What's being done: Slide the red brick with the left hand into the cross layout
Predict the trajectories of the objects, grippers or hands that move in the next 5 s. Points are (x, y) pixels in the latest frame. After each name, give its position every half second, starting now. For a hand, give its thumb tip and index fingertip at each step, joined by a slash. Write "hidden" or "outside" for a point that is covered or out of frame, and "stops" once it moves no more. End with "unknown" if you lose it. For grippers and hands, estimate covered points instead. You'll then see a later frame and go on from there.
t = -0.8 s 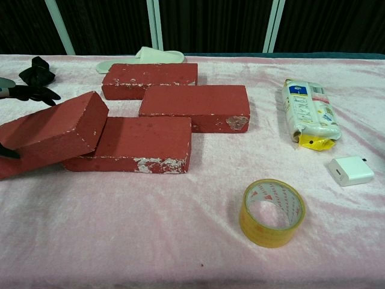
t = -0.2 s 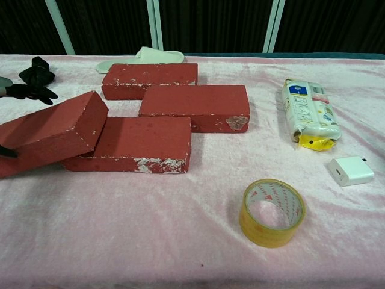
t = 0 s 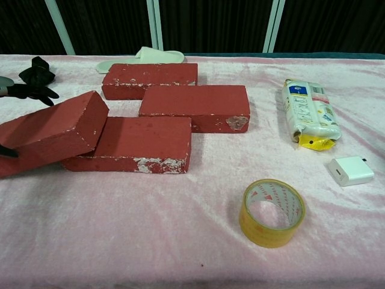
red brick: (46, 134) (46, 135) (46, 131) (49, 100) (66, 76) (78, 78) (76, 86) (78, 90) (79, 93) (83, 94) (87, 97)
left robot hand: (17, 155)/(58, 97) (20, 158)/(62, 102) (23, 154)/(63, 100) (27, 120)/(65, 69) (50, 93)/(84, 49) (69, 92)/(101, 53) (70, 99)/(101, 63) (71, 103)/(103, 67) (72, 106)/(105, 70) (76, 108)/(108, 71) (81, 110)/(112, 74)

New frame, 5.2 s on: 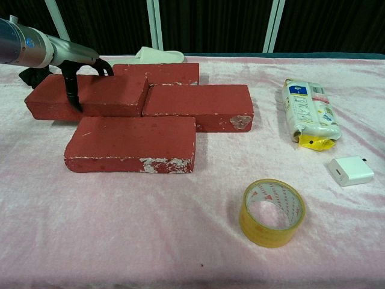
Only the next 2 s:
red brick: (88, 98) (93, 104) (94, 108) stops
left robot hand: (82, 111)/(112, 76) (91, 115)/(117, 76) (86, 105)/(112, 62) (50, 73)/(83, 17) outside

